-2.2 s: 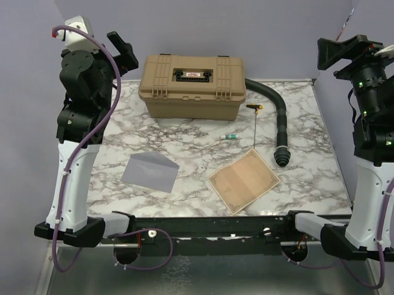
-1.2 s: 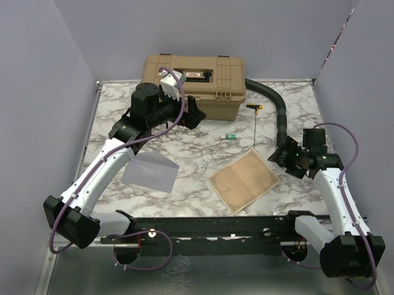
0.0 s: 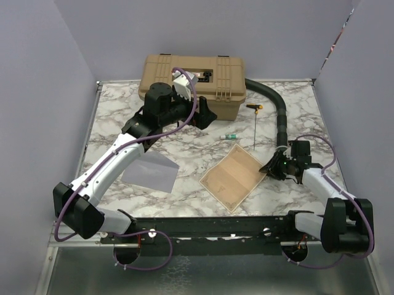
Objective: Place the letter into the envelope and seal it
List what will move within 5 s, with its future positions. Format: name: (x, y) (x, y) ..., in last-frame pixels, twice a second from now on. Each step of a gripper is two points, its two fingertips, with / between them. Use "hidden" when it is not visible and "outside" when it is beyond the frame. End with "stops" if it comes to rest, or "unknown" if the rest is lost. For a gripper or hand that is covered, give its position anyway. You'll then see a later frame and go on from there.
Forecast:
tan paper letter: (234, 178) (239, 148) (251, 115) (244, 115) (245, 115) (236, 119) (223, 124) (223, 133) (221, 138) (222, 140) (227, 133)
green and white glue stick: (228, 136) (228, 133) (228, 128) hidden hidden hidden hidden hidden (227, 122) stops
robot's left gripper: (200, 106)/(217, 115) (203, 102)/(221, 109) (202, 100)/(218, 105) (219, 99)/(226, 110) (221, 116)/(221, 117) (218, 109)/(218, 109) (216, 103)/(216, 103) (218, 112)/(218, 112) (218, 117)/(218, 117) (218, 117)/(218, 117) (185, 106)/(194, 111)
robot's right gripper: (261, 170)/(264, 172) (266, 130)/(266, 130) (267, 113)/(267, 113) (270, 117)/(270, 117) (272, 115)/(272, 115) (269, 124)/(269, 123) (267, 126)/(272, 110) (247, 121)/(250, 113) (235, 137)/(235, 132) (229, 136)/(229, 136) (230, 131)/(230, 131)

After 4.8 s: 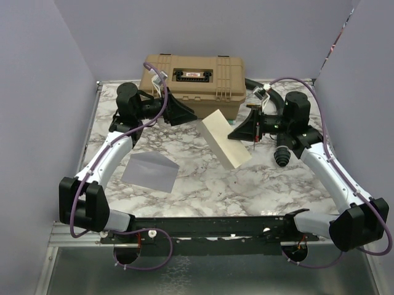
tan paper letter: (224, 140) (233, 122) (224, 120) (228, 120) (229, 121) (228, 123) (228, 123) (230, 124) (236, 128) (241, 131) (245, 133)
robot's left gripper: (194, 111)/(197, 116) (182, 106)/(196, 105) (214, 112)/(218, 111) (220, 119)/(223, 116) (224, 117)/(225, 113) (225, 113)/(225, 113) (221, 109)/(221, 109) (226, 108)/(226, 108) (219, 111)/(224, 106) (160, 157)/(173, 142) (128, 176)/(138, 159)
robot's right gripper: (229, 135)/(229, 135) (236, 118)/(236, 118) (229, 116)/(229, 116) (230, 117)/(230, 117) (230, 119)/(230, 119) (229, 122)/(229, 122) (232, 119)/(238, 119) (228, 124)/(228, 123) (228, 123)/(228, 123) (239, 135)/(239, 135) (243, 137)/(243, 137)

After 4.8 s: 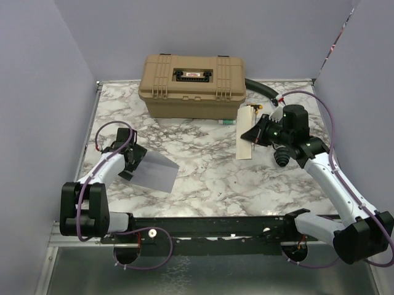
tan paper letter: (244, 133) (245, 135) (241, 148) (230, 159) (217, 159) (216, 157) (211, 166) (212, 169) (208, 171) (206, 173) (207, 175)
grey envelope: (151, 171) (148, 172) (176, 173) (196, 175) (201, 177) (201, 177) (200, 180) (201, 183) (202, 185) (203, 187) (205, 189)
robot's left gripper: (132, 173)/(143, 156) (127, 177)/(139, 161) (155, 169)/(173, 161) (182, 162)/(200, 156) (175, 172)/(193, 166) (170, 172)/(189, 169) (174, 175)/(192, 170) (180, 185)/(194, 176) (186, 198)/(198, 185) (189, 199)/(200, 186) (188, 196)/(196, 188)
robot's right gripper: (242, 136)/(242, 136) (243, 138)/(243, 138) (240, 151)/(240, 151) (226, 162)/(226, 162) (215, 163)/(215, 163) (213, 160)/(213, 160) (209, 167)/(209, 167) (210, 171)/(210, 171) (203, 174)/(203, 174) (205, 176)/(205, 176) (209, 178)/(209, 178)

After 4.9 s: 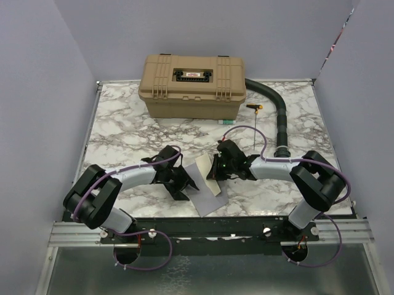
tan paper letter: (207, 175) (207, 175) (207, 176) (209, 181) stops
robot's left gripper: (189, 198)/(197, 189) (178, 172)/(183, 169) (182, 168)/(182, 168) (181, 168)/(181, 168) (182, 168)/(182, 168) (182, 167)/(182, 167) (183, 168)/(184, 168) (180, 165)/(193, 162) (177, 185)/(190, 181) (182, 185)/(194, 181) (183, 186)/(191, 183)
robot's right gripper: (208, 178)/(208, 178) (208, 178)/(208, 178) (207, 177)/(207, 177) (209, 184)/(209, 184) (209, 188)/(209, 188) (203, 188)/(203, 188) (206, 183)/(214, 184) (214, 182)/(214, 182) (210, 181)/(210, 181) (208, 178)/(214, 180) (212, 179)/(215, 180)

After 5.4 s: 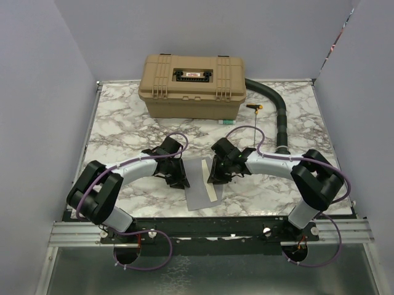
green and white glue stick: (227, 122) (227, 122) (227, 122) (227, 122) (227, 122) (227, 122) (227, 122) (227, 122) (228, 123) (229, 125) (237, 139)
robot's left gripper: (186, 187)/(189, 186) (187, 187)/(190, 186) (178, 174)/(191, 171) (180, 175)/(187, 173) (184, 175)/(189, 173) (175, 159)/(186, 156) (171, 146)/(189, 141) (172, 145)/(190, 139) (171, 144)/(190, 139) (167, 145)/(185, 138) (167, 145)/(185, 138)
robot's right gripper: (209, 181)/(213, 182) (204, 183)/(209, 184) (202, 168)/(210, 170) (202, 170)/(208, 172) (197, 171)/(202, 172) (213, 148)/(220, 150) (246, 134)/(251, 138) (234, 123)/(237, 130) (234, 120)/(235, 126) (235, 122)/(236, 126) (243, 135)/(245, 137)

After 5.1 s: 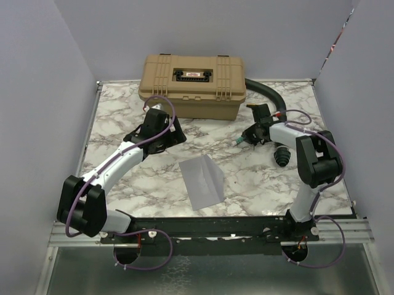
green and white glue stick: (238, 141) (244, 153) (247, 161) (240, 147) (226, 132) (214, 133) (211, 141) (210, 146) hidden hidden (210, 116)
robot's left gripper: (167, 144)/(185, 138) (165, 148)/(184, 142) (165, 149)/(184, 143) (168, 150)/(186, 145) (190, 131)/(205, 128) (207, 136)/(216, 131) (212, 138)/(214, 137) (211, 144)/(213, 143) (210, 147)/(211, 146) (205, 128)/(206, 127) (206, 109)/(206, 107)
robot's right gripper: (244, 138)/(245, 140) (247, 150)/(252, 153) (245, 163)/(250, 164) (247, 160)/(247, 161) (226, 140)/(226, 140) (217, 137)/(218, 137) (216, 148)/(217, 147) (215, 151)/(216, 150) (213, 156)/(216, 151) (211, 125)/(223, 123) (213, 106)/(216, 117)

